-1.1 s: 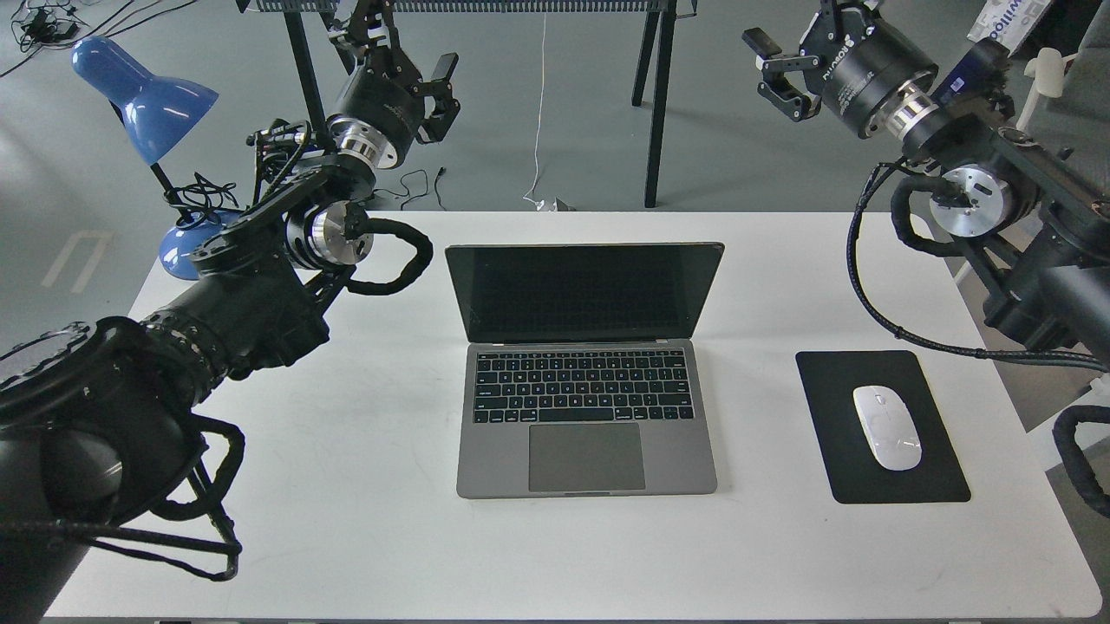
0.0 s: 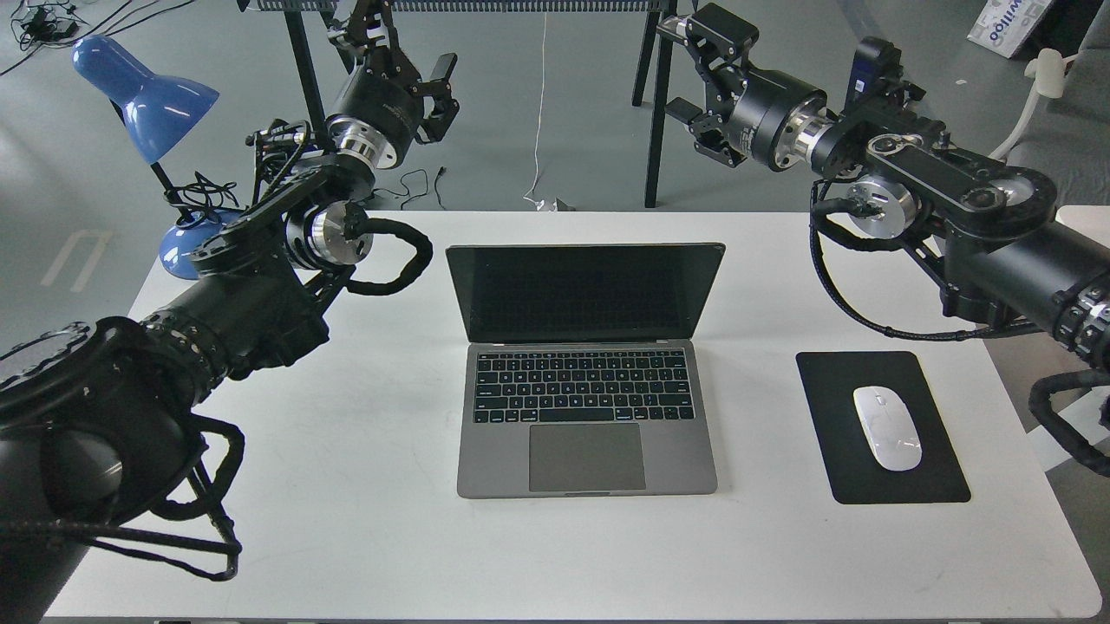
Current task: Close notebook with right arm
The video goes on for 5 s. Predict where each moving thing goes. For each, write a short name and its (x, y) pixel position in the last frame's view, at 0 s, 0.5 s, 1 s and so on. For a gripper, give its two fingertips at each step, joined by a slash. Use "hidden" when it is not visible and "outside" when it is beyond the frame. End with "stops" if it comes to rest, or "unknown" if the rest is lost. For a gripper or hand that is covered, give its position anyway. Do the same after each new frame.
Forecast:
gray laptop: (586, 369) (586, 369) (586, 375) (586, 398) (586, 418) stops
robot's right gripper: (664, 26)/(670, 101) (569, 111)/(608, 160) (533, 169)/(572, 216) (544, 212)/(582, 260) (565, 321)/(601, 367) (589, 381)/(623, 428) (597, 396)/(629, 443) (620, 149)/(630, 216) (798, 3)/(770, 85) outside/(767, 47) outside/(728, 34)

